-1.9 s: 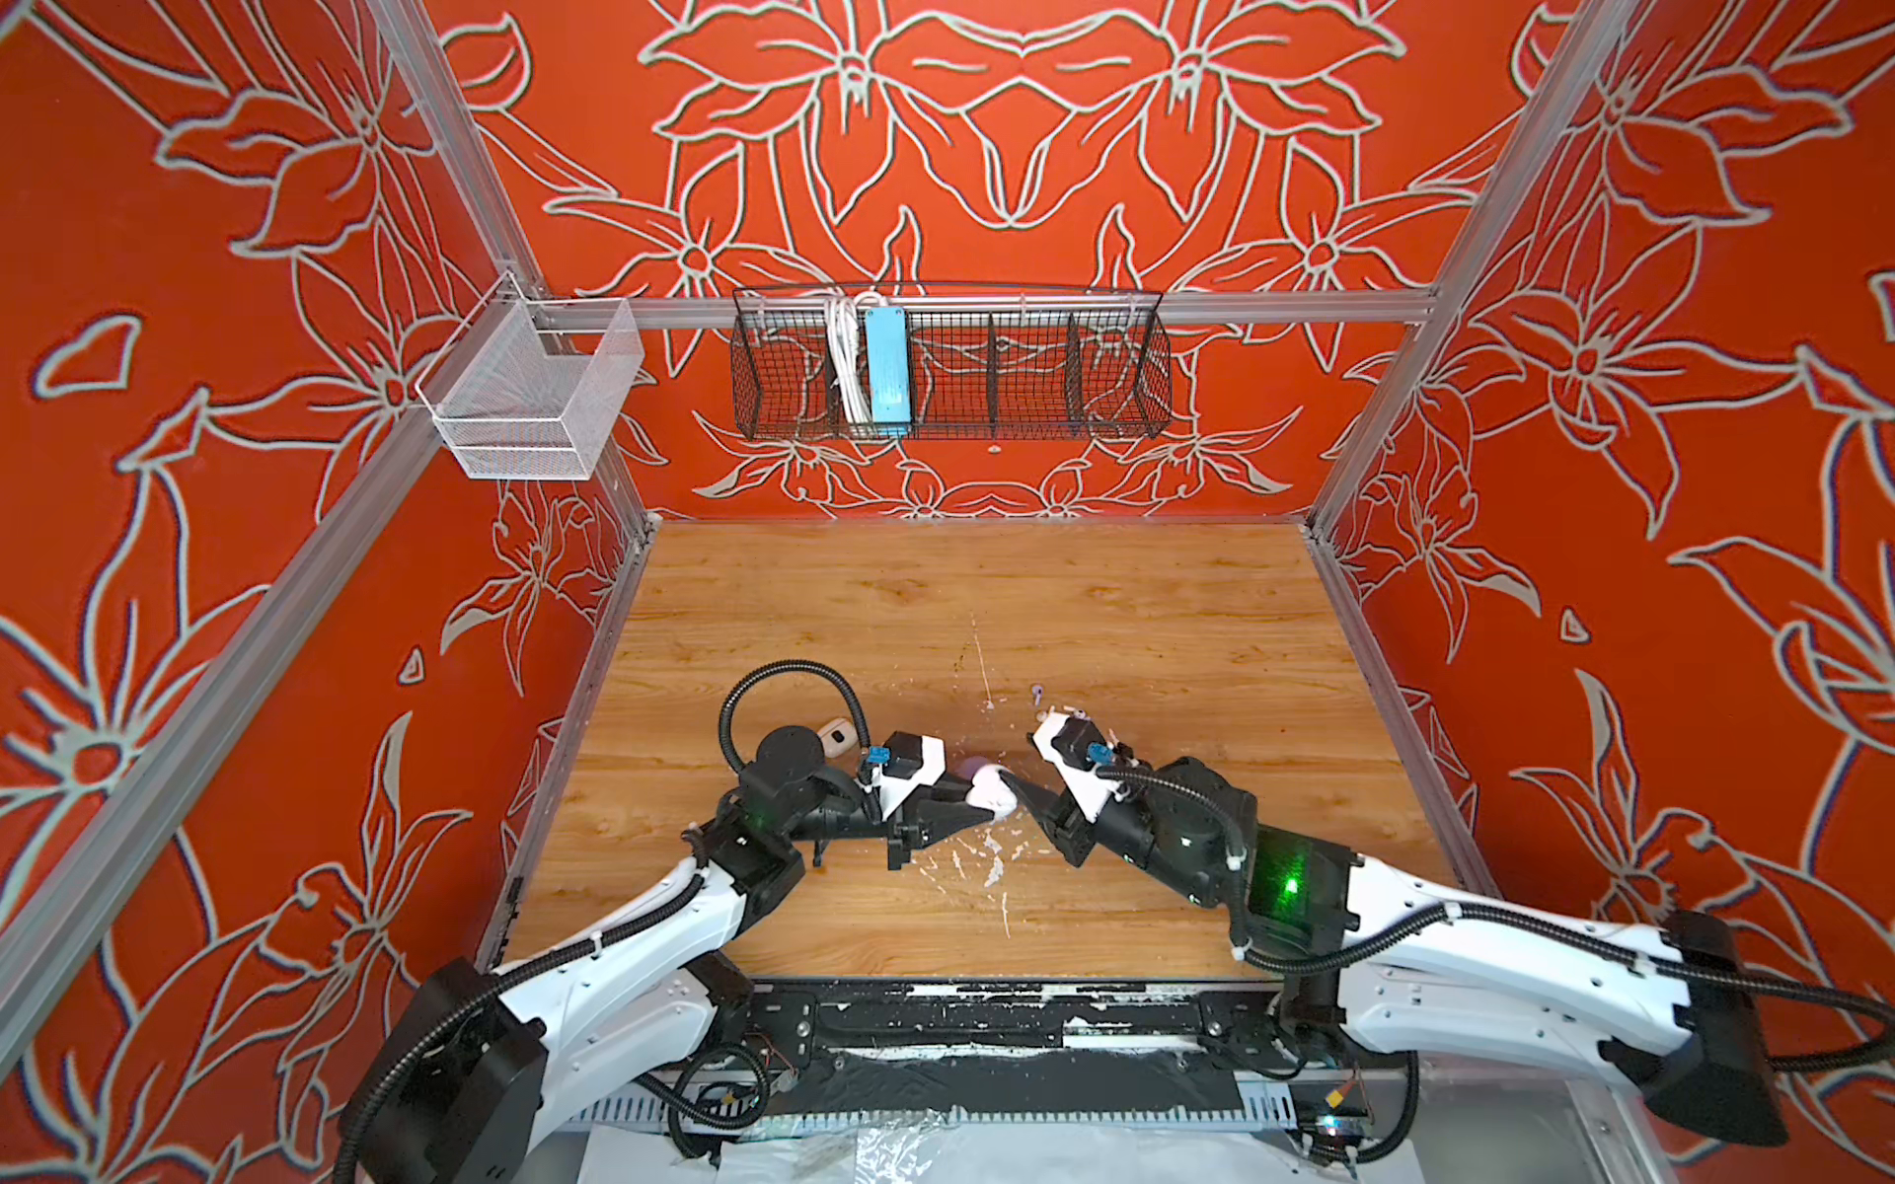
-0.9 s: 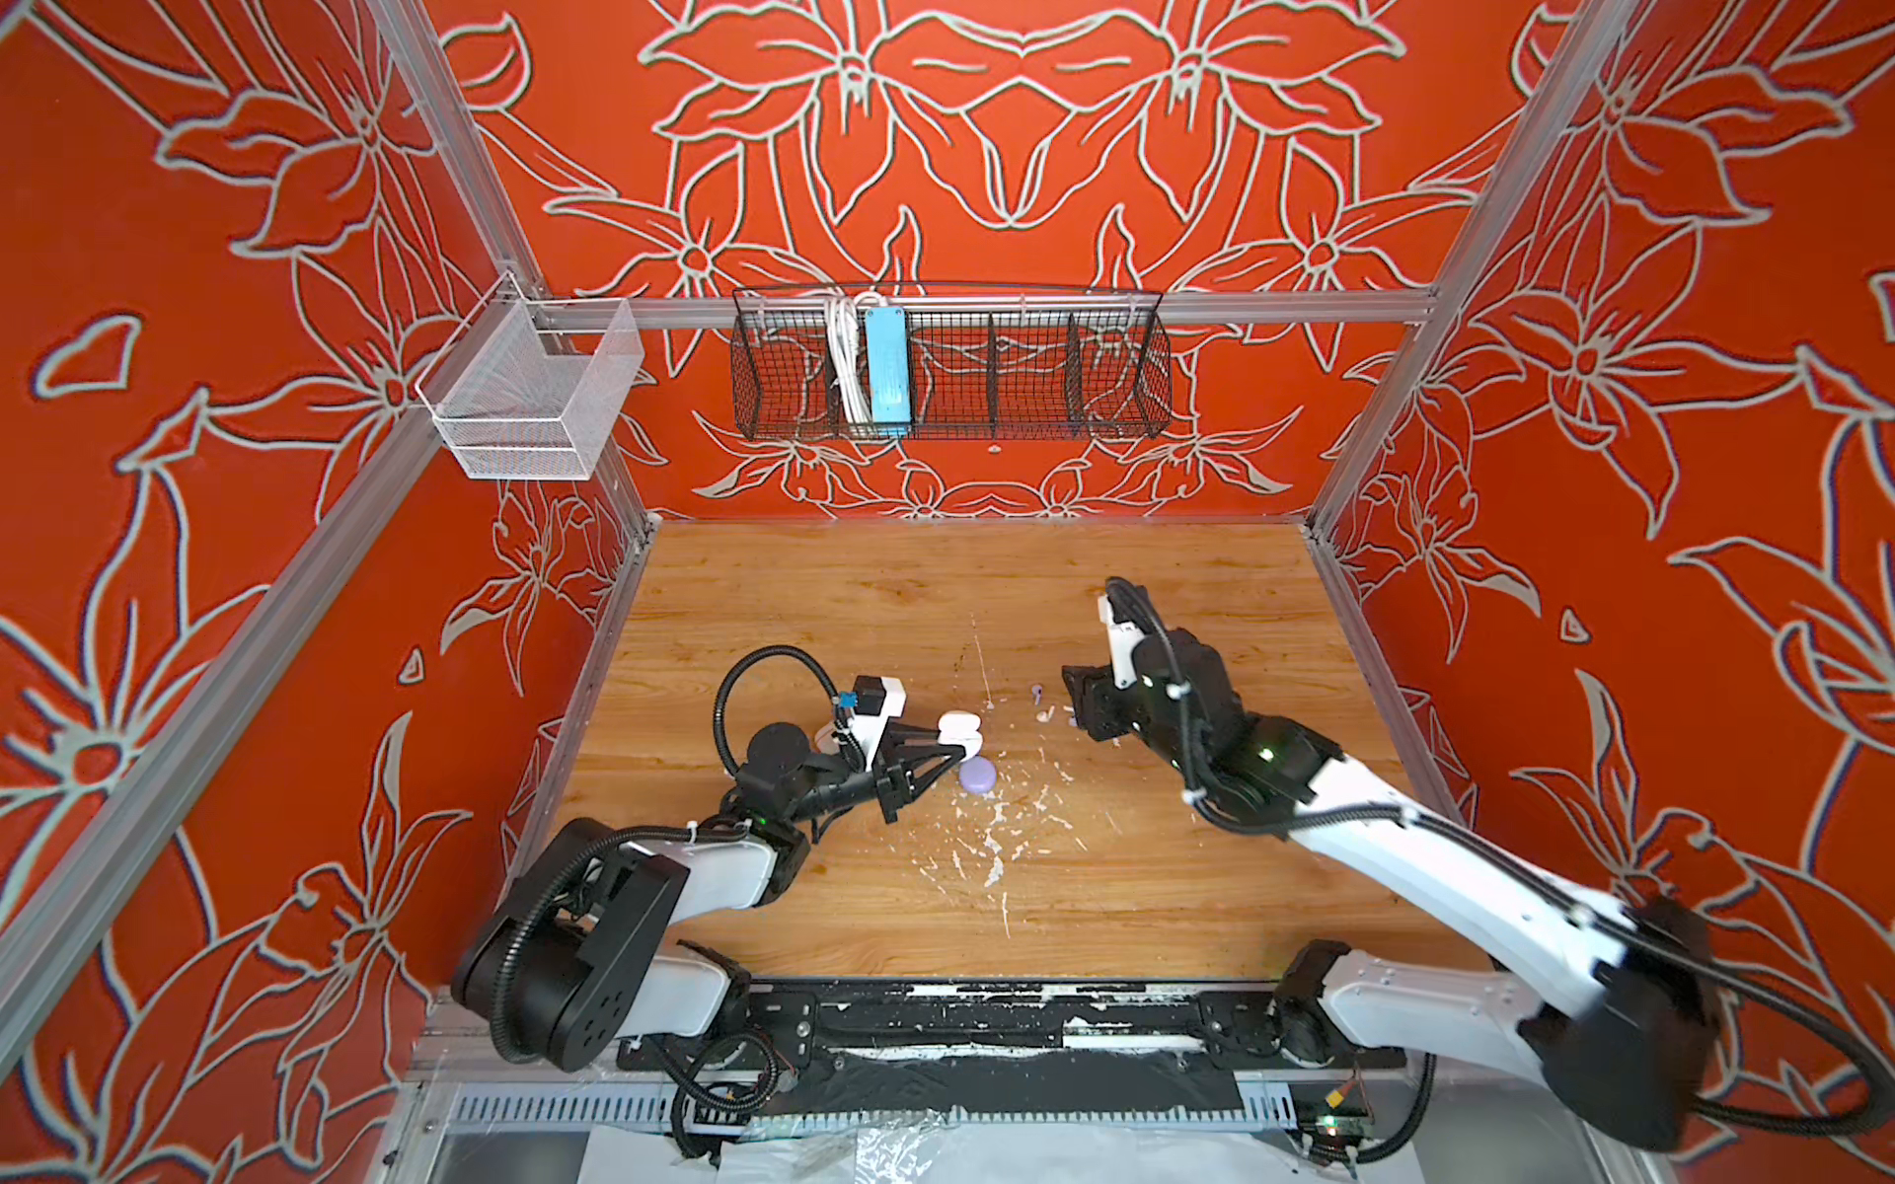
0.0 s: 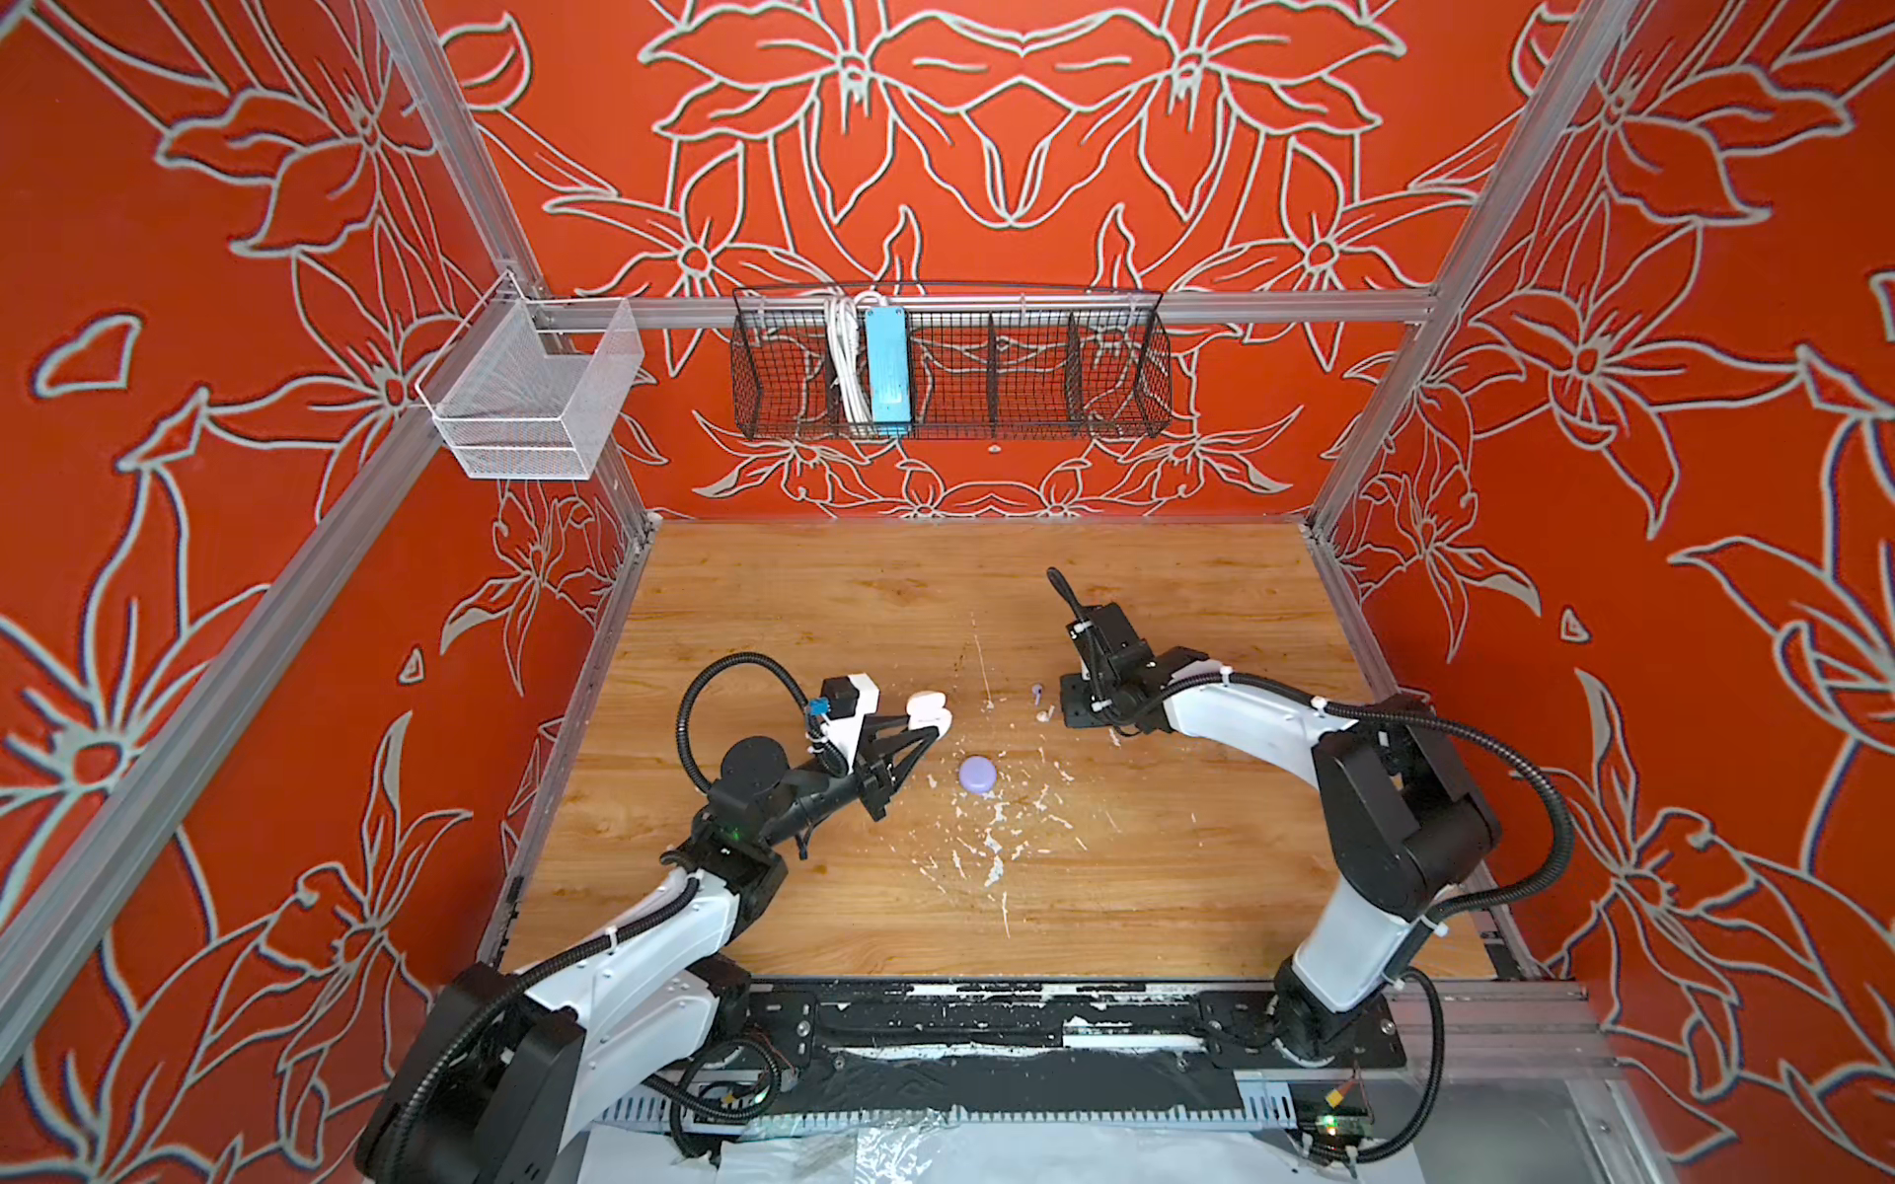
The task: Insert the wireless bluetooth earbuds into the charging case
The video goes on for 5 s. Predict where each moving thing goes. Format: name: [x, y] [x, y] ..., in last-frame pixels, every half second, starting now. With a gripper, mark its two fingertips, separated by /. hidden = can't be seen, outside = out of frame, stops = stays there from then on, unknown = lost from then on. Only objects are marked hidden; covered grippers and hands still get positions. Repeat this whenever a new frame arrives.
white charging case: [927, 713] [927, 713] [927, 713] [927, 713] [927, 713] [927, 715] [927, 716] [927, 715] [925, 721] [930, 740] [935, 764]
first white earbud: [1045, 713] [1045, 713] [1045, 713] [1045, 713] [1045, 713] [1043, 717] [1042, 719] [1042, 718] [1015, 691] [960, 726] [941, 757]
left gripper: [921, 716]/[939, 734] [921, 716]/[939, 734] [921, 716]/[939, 734] [921, 716]/[939, 734] [921, 716]/[939, 734] [921, 718]/[939, 736] [921, 719]/[939, 737] [919, 718]/[937, 735] [916, 724]/[936, 742] [921, 745]/[940, 763] [927, 768]/[945, 789]
right gripper: [1063, 687]/[1066, 722] [1057, 691]/[1060, 724] [1047, 693]/[1052, 722] [1040, 694]/[1048, 718] [1039, 698]/[1046, 716] [1037, 706]/[1045, 716] [1036, 710]/[1045, 716] [1038, 707]/[1045, 713] [1014, 683]/[1014, 691] [962, 720]/[957, 728] [944, 751]/[938, 760]

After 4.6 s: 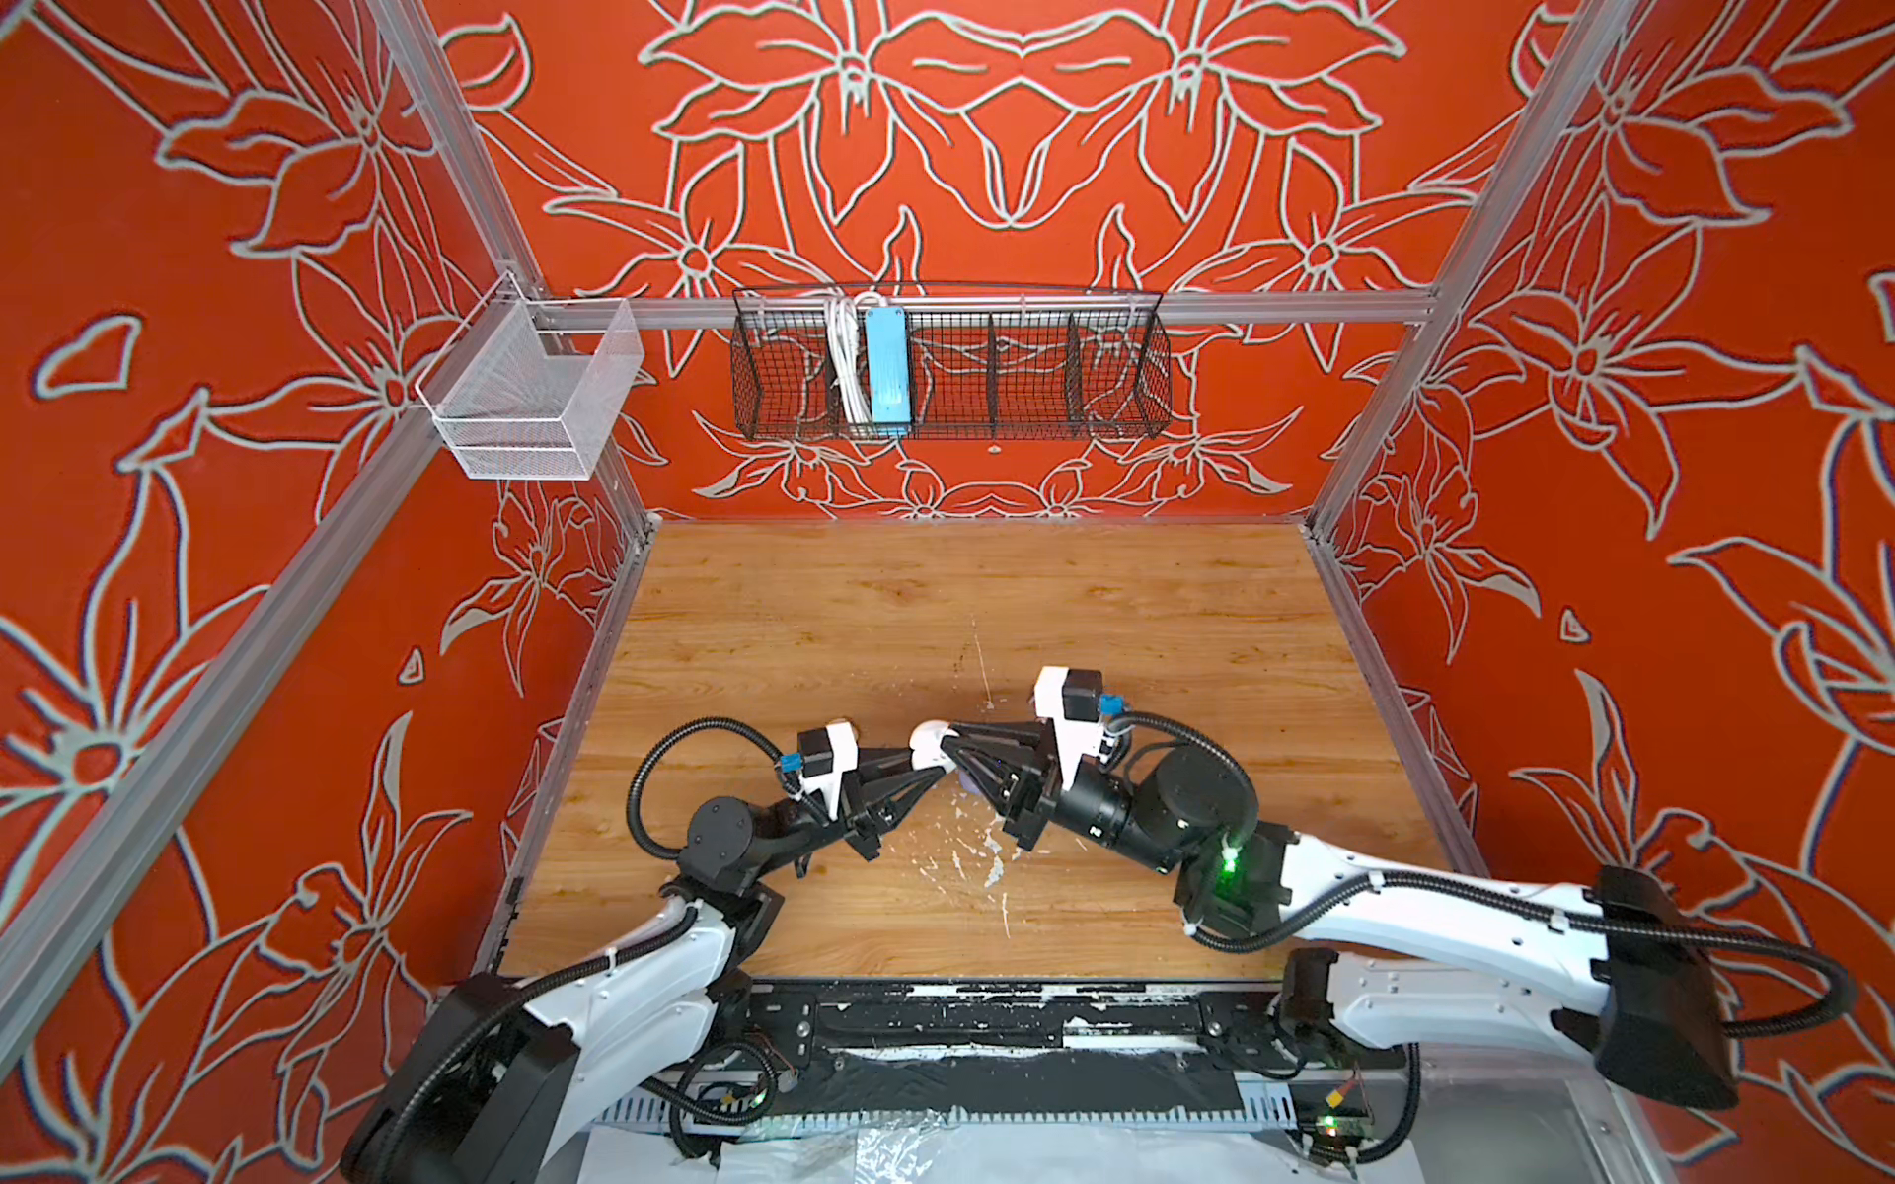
right gripper: [947, 737]/[942, 746] [943, 757]/[937, 766] [949, 768]/[945, 777] [946, 767]/[940, 776] [939, 767]/[936, 776] [941, 769]/[936, 778] [949, 764]/[939, 786] [998, 745]/[974, 776] [1026, 733]/[1008, 765] [1025, 731]/[1029, 761] [1015, 729]/[1024, 756]

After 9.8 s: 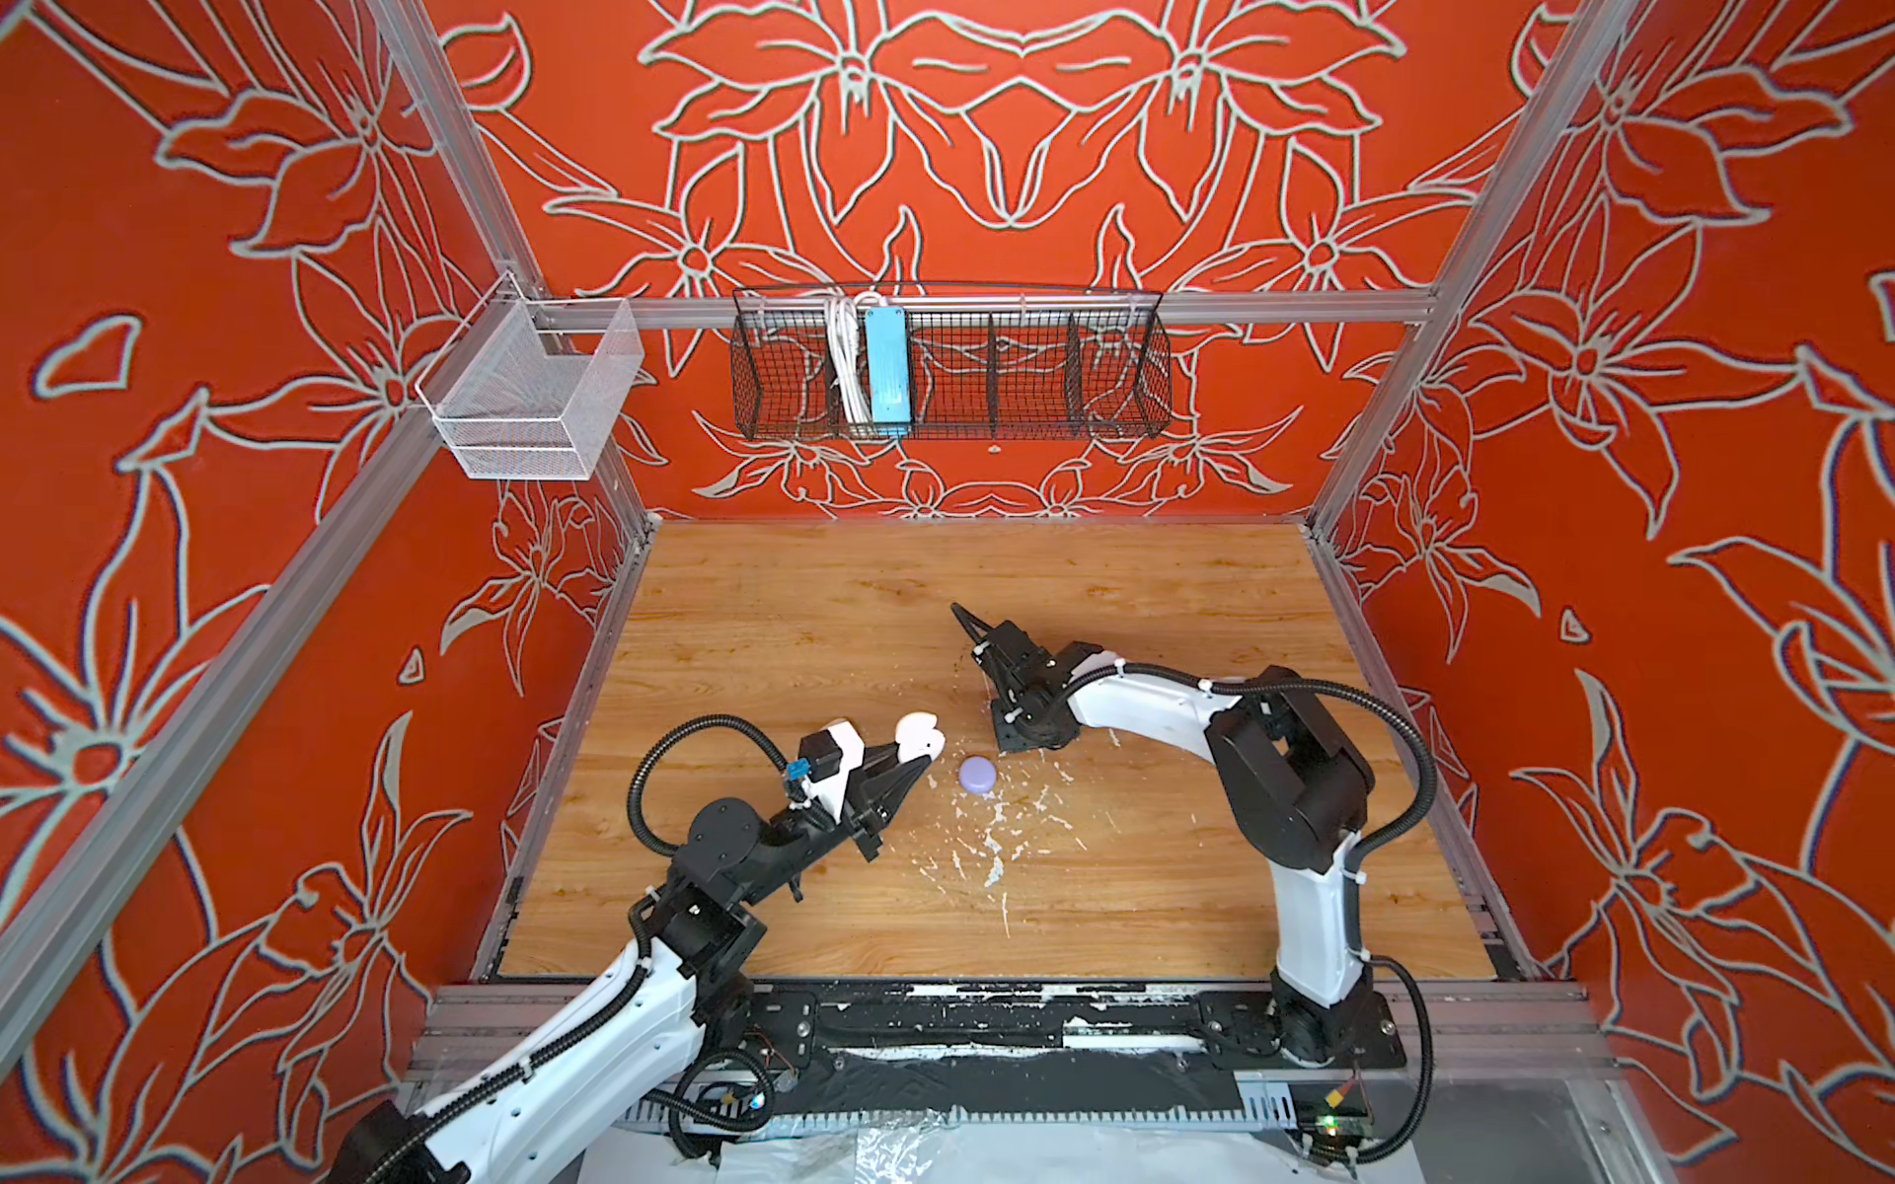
second white earbud: [1039, 752] hidden hidden hidden hidden hidden [966, 713] [924, 743] stops
right gripper: [1001, 740]/[1010, 752] [1007, 742]/[1016, 750] [1010, 743]/[1019, 749] [1010, 744]/[1019, 750] [1019, 744]/[1027, 751] [1019, 720]/[1020, 729] [971, 710]/[965, 719] [929, 739]/[923, 748] stops

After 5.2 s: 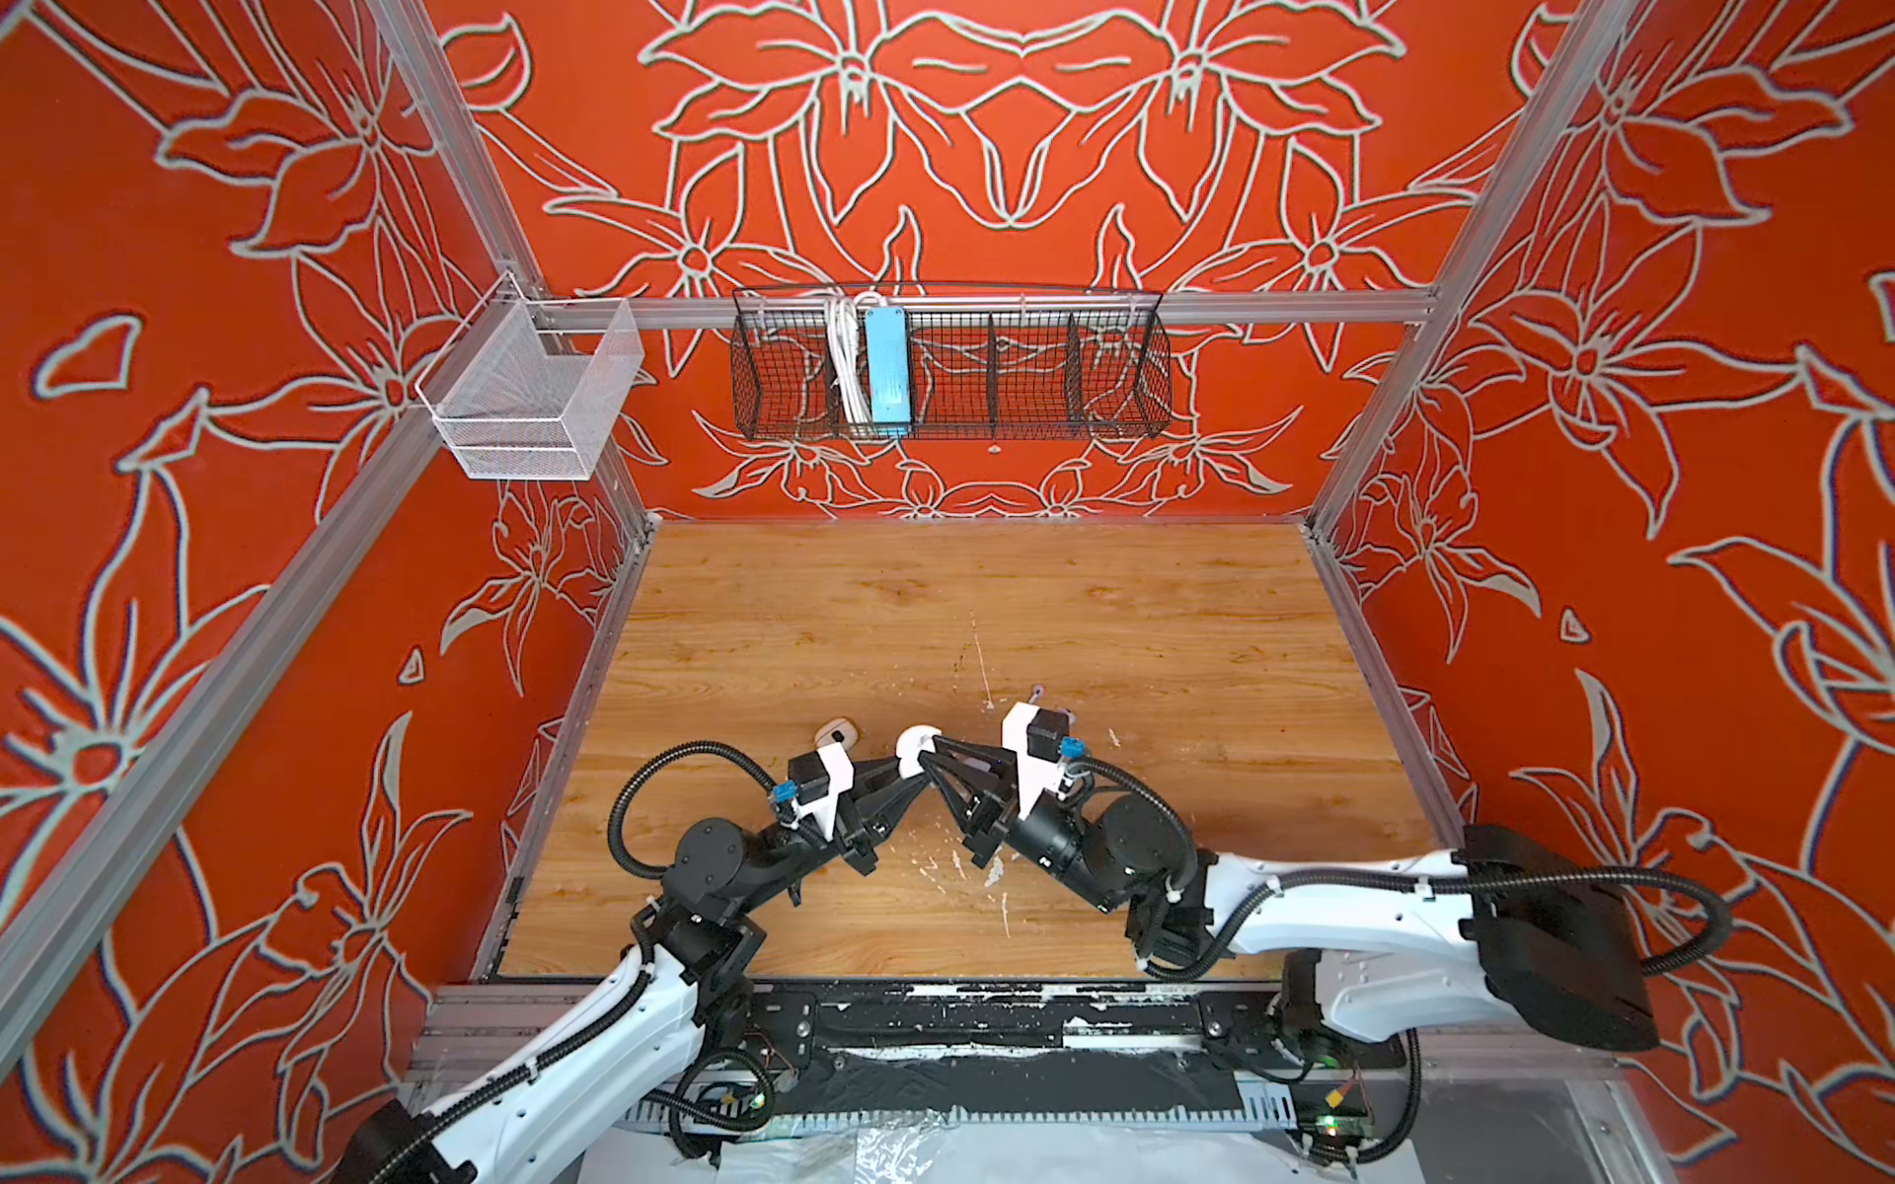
white charging case: [918, 749] [919, 752] [921, 755] [921, 753] [921, 752] [921, 752] [918, 747] [915, 744] [919, 743] [929, 750] [957, 773]
first white earbud: hidden hidden [930, 758] [930, 756] [930, 755] [930, 755] [927, 750] [924, 746] hidden [938, 754] [962, 778]
left gripper: [909, 758]/[930, 776] [909, 761]/[930, 779] [909, 764]/[930, 781] [909, 761]/[931, 778] [909, 758]/[933, 776] [909, 758]/[933, 776] [909, 755]/[930, 770] [907, 750]/[927, 767] [910, 752]/[930, 767] [920, 756]/[940, 774] [948, 773]/[960, 797]
right gripper: [924, 752]/[918, 761] [953, 738]/[930, 767] [983, 725]/[944, 773] [967, 738]/[946, 768] [953, 749]/[947, 764] [947, 752]/[942, 764] [940, 757]/[934, 769] [931, 755]/[925, 767] [926, 740]/[917, 752] [1001, 703]/[992, 712] [1040, 685]/[1037, 697]

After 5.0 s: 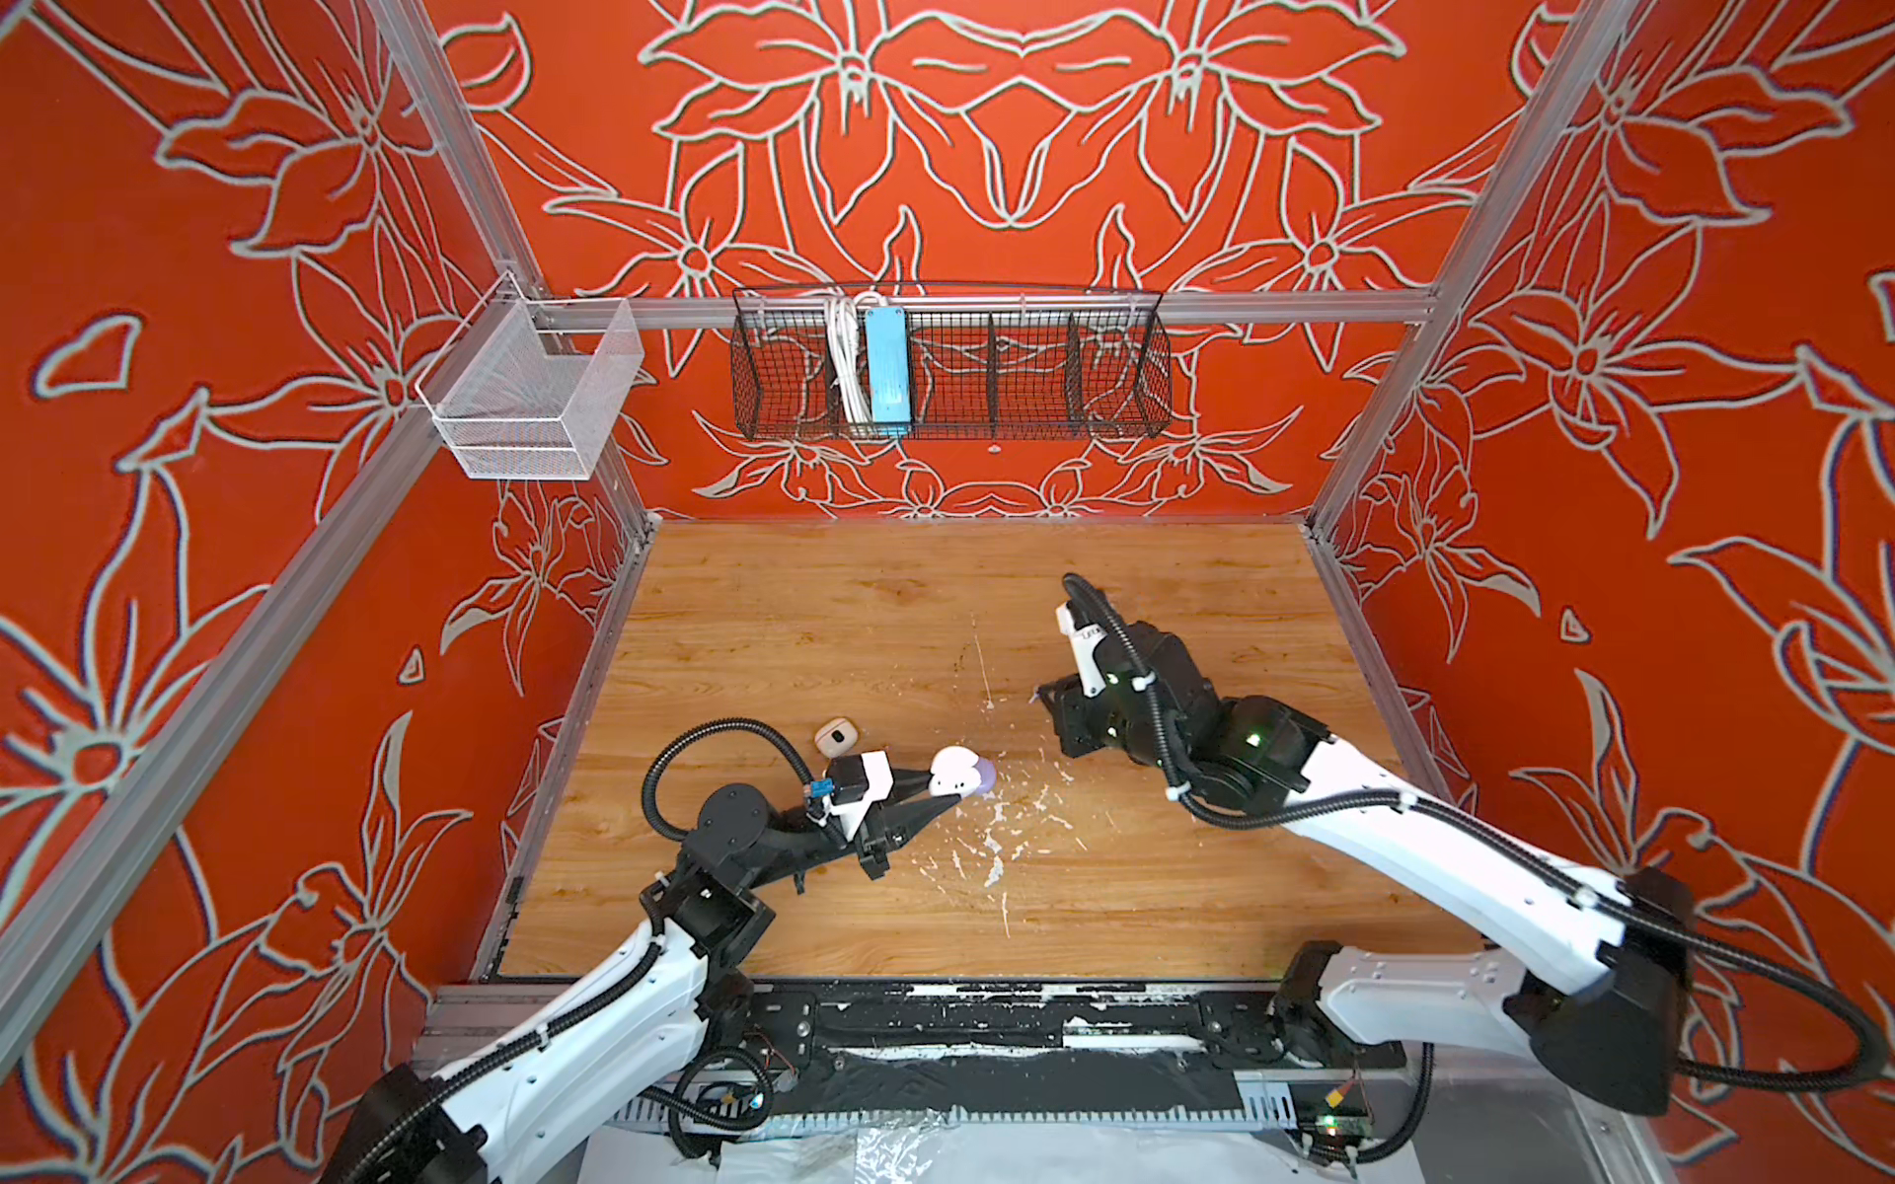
white charging case: [956, 773] [963, 781] [970, 790] [974, 798] [972, 794] [979, 799] [982, 797] [947, 749] [893, 692] [896, 706] [905, 717]
left gripper: [947, 773]/[959, 796] [955, 779]/[966, 805] [963, 786]/[973, 814] [968, 790]/[977, 819] [966, 788]/[975, 815] [971, 791]/[980, 822] [974, 787]/[983, 818] [939, 742]/[952, 764] [883, 689]/[899, 711] [890, 696]/[898, 727] [903, 702]/[908, 734]
right gripper: [1042, 684]/[1039, 696] [1012, 707]/[1007, 719] [982, 730]/[975, 742] [960, 751]/[955, 760] [970, 747]/[965, 759] [986, 759]/[982, 771] [998, 767]/[994, 778] [1013, 758]/[1006, 770] [1008, 755]/[1008, 780] [966, 759]/[979, 800] [946, 752]/[964, 795]

